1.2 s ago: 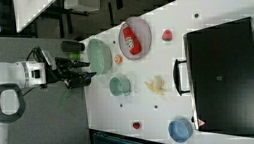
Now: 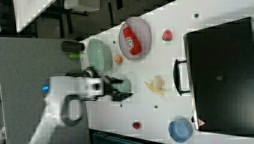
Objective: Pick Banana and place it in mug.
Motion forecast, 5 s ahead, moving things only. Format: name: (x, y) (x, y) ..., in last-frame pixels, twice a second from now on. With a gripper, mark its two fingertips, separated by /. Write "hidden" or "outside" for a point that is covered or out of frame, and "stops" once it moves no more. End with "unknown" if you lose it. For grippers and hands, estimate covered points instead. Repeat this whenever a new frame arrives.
peeled toy banana: (156, 85) (156, 85) (156, 85) (154, 85) (140, 84) (116, 83) (97, 86) (98, 97) (95, 96) (103, 93) (111, 90)
black robot gripper: (124, 81)/(133, 94) (138, 82)/(146, 90) (152, 83)/(158, 87) (153, 81)/(158, 84) (139, 79)/(143, 81) (114, 78)/(118, 80) (96, 81)/(100, 83) (99, 92)/(102, 93) (94, 91)/(97, 93) (95, 89)/(100, 93) (96, 86)/(103, 92)

